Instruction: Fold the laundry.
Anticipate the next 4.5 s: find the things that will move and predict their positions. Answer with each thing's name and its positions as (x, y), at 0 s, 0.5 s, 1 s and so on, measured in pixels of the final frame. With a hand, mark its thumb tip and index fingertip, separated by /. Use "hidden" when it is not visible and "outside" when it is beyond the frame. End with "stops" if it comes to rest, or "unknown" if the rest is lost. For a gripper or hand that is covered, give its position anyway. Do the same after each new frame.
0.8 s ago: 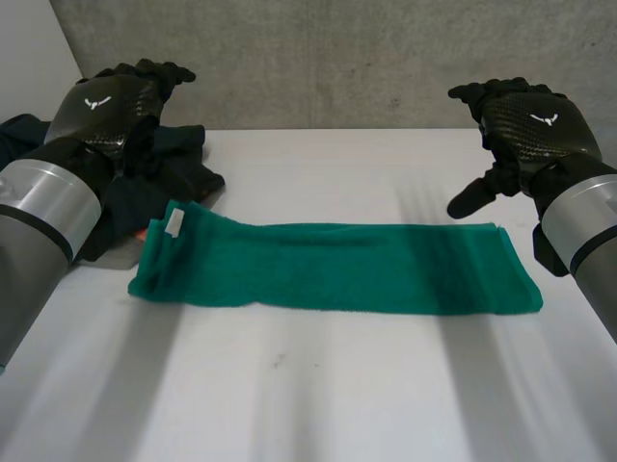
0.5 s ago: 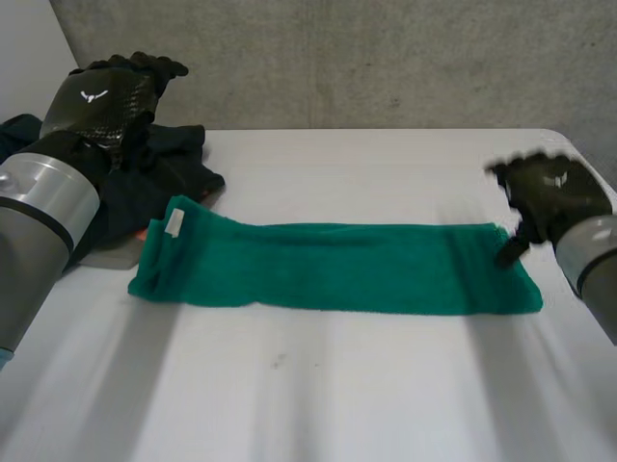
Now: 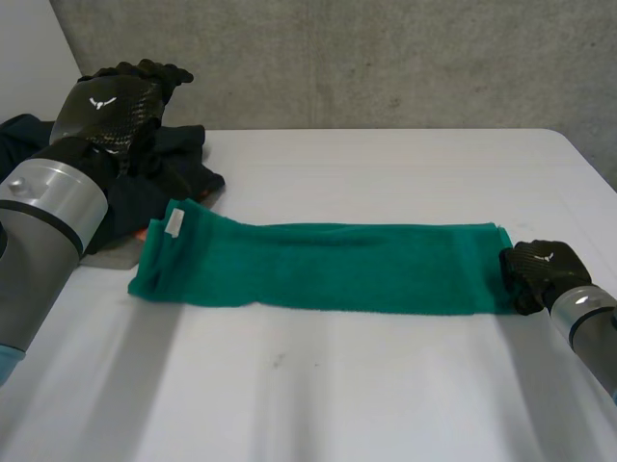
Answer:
green towel: (331, 265) (331, 265) (332, 264) (333, 263) (352, 265) (319, 274) (294, 279) (288, 276) (296, 276) (296, 275)
left robot hand: (187, 193)/(192, 78) (185, 193)/(191, 77) (185, 192)/(190, 76) (184, 191)/(189, 75) (166, 176)/(167, 63) (153, 169)/(155, 59) (164, 186)/(169, 92) (183, 211)/(192, 143) (198, 234)/(213, 161) (170, 233)/(184, 150)
right robot hand: (518, 308)/(506, 287) (554, 308)/(538, 230) (547, 304)/(533, 254) (539, 300)/(528, 277) (461, 244)/(442, 213) (352, 247)/(315, 180) (342, 290)/(304, 210) (368, 325)/(340, 255) (399, 320)/(379, 274) (312, 326)/(288, 292)

